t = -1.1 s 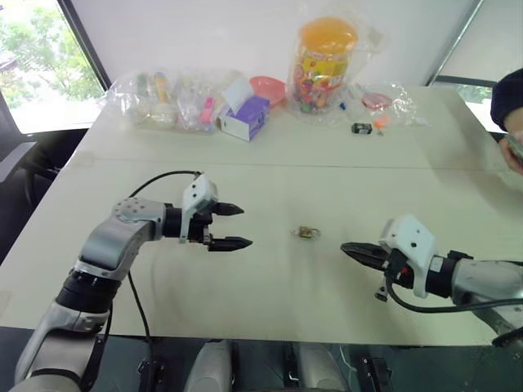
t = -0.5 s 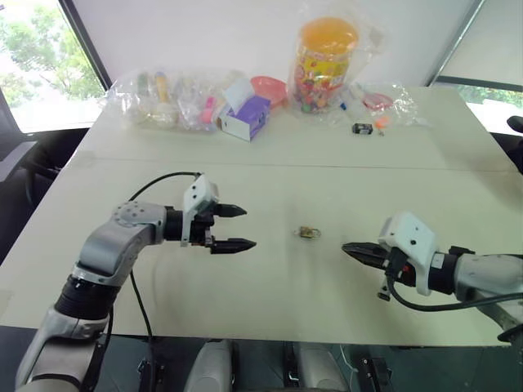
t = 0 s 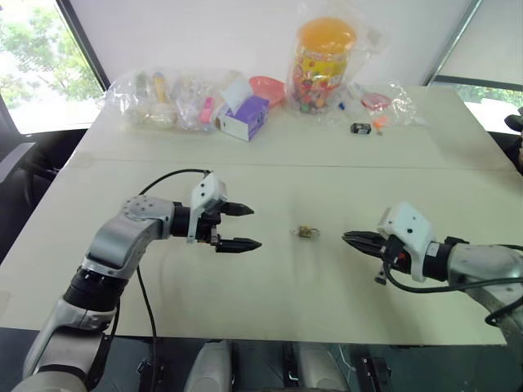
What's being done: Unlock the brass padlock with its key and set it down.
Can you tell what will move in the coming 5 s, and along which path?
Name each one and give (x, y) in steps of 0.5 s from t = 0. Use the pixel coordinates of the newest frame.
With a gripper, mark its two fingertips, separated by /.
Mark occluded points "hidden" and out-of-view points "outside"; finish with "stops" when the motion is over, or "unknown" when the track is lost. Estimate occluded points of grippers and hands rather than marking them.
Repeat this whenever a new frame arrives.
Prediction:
brass padlock: (308, 233) (306, 232) (303, 232) (302, 226) (291, 209) (284, 199) (283, 199) (285, 201) (286, 201) (281, 199) (282, 198)
small metal key: (296, 233) (293, 231) (291, 231) (289, 224) (278, 207) (269, 199) (269, 199) (270, 202) (270, 201) (266, 199) hidden
left gripper: (254, 212)/(262, 244) (253, 216)/(263, 248) (252, 212)/(261, 245) (250, 205)/(261, 234) (258, 193)/(266, 213) (266, 194)/(269, 202) (269, 198)/(270, 202) (270, 200)/(272, 202) (272, 199)/(274, 202) (274, 186)/(280, 204) (277, 194)/(283, 198)
right gripper: (344, 234)/(342, 238) (316, 212)/(306, 245) (305, 221)/(299, 240) (297, 220)/(295, 230) (285, 201)/(285, 215) (278, 190)/(278, 207) (277, 190)/(277, 206) (278, 193)/(277, 208) (279, 192)/(277, 209) (273, 191)/(274, 208) (273, 189)/(273, 205)

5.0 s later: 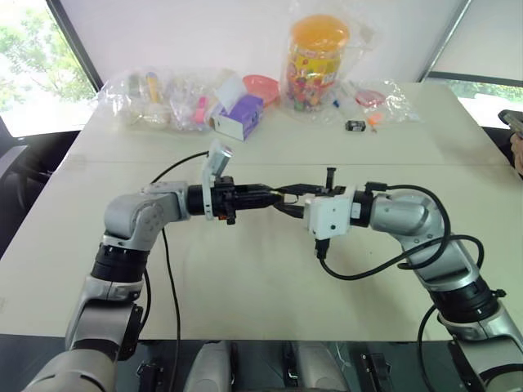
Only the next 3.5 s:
brass padlock: (282, 198) (281, 201) (279, 205) (274, 201) (277, 203) (279, 205) (291, 214) (301, 215)
left gripper: (277, 194)/(283, 198) (277, 198)/(281, 200) (276, 201)/(279, 203) (271, 197)/(274, 200) (274, 198)/(277, 201) (276, 199)/(279, 202) (288, 209)/(293, 213) (297, 207)/(314, 221)
right gripper: (273, 189)/(273, 205) (276, 182)/(273, 211) (281, 176)/(277, 215) (288, 195)/(289, 200) (288, 199)/(286, 203) (294, 214)/(292, 218) (321, 240)/(319, 243) (322, 232)/(320, 235)

